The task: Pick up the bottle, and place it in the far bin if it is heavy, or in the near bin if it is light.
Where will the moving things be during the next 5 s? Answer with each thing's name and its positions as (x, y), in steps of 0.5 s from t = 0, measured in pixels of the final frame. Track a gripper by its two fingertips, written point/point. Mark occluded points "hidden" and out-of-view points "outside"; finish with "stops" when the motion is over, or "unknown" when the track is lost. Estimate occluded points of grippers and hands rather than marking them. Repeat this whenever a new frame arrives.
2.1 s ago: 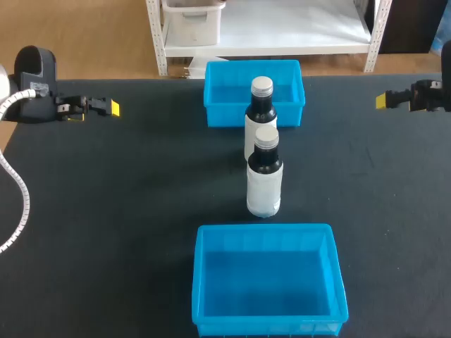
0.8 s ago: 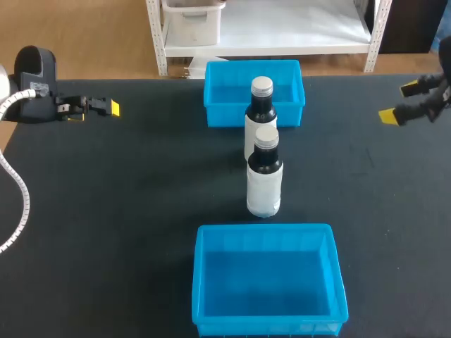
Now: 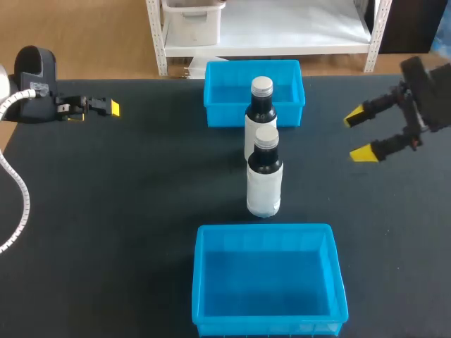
dark bottle with white label and cap: (265, 174) (265, 174) (265, 174) (265, 174) (265, 174) (265, 174) (265, 174) (265, 174) (266, 163) (262, 143) (252, 175)
robot's right gripper: (352, 155)/(347, 124) (316, 167)/(312, 134) (288, 169)/(286, 137) (270, 167)/(269, 137) (263, 171)/(261, 139) (259, 170)/(257, 139) (259, 165)/(258, 143) (259, 161)/(258, 146) (260, 149)/(259, 134) (258, 124)/(258, 107) (232, 158)/(231, 136)

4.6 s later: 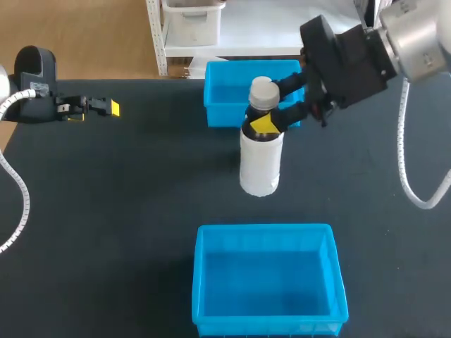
dark bottle with white label and cap: (261, 139) (250, 184) (243, 220) (240, 235) (235, 241) (233, 246) stops
robot's right gripper: (254, 126)/(253, 108) (231, 170)/(230, 147) (234, 217)/(233, 193) (233, 226)/(231, 204) (227, 234)/(224, 212) (225, 239)/(222, 217) (223, 241)/(220, 219) (234, 249)/(227, 204) (289, 208)/(284, 166) (308, 152)/(309, 116) (291, 128)/(292, 98)

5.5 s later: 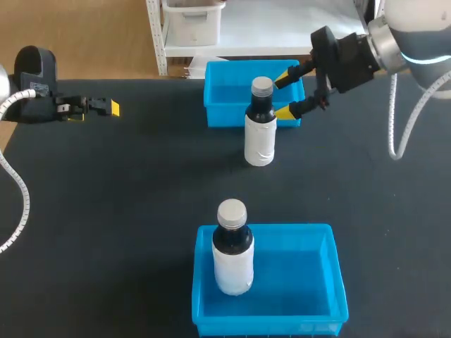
dark bottle with white label and cap: (261, 123) (261, 123) (261, 123) (261, 122) (262, 120) (264, 104) (266, 74) (263, 50) (242, 47) (230, 48) (228, 55)
robot's right gripper: (276, 115)/(276, 86) (263, 116)/(262, 88) (258, 117)/(258, 89) (256, 110)/(256, 96) (257, 107)/(257, 94) (259, 89)/(259, 76) (267, 56)/(267, 42) (257, 35)/(257, 20) (233, 33)/(234, 19) (221, 33)/(222, 20) (221, 42)/(223, 30)

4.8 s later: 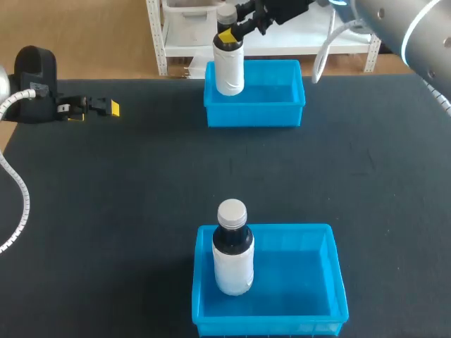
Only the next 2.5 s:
dark bottle with white label and cap: (228, 51) (228, 59) (228, 67) (228, 71) stops
robot's right gripper: (221, 38)/(223, 26) (221, 49)/(223, 37) (220, 56)/(223, 44) (219, 60)/(223, 49) (219, 65)/(227, 45) (249, 58)/(254, 38)

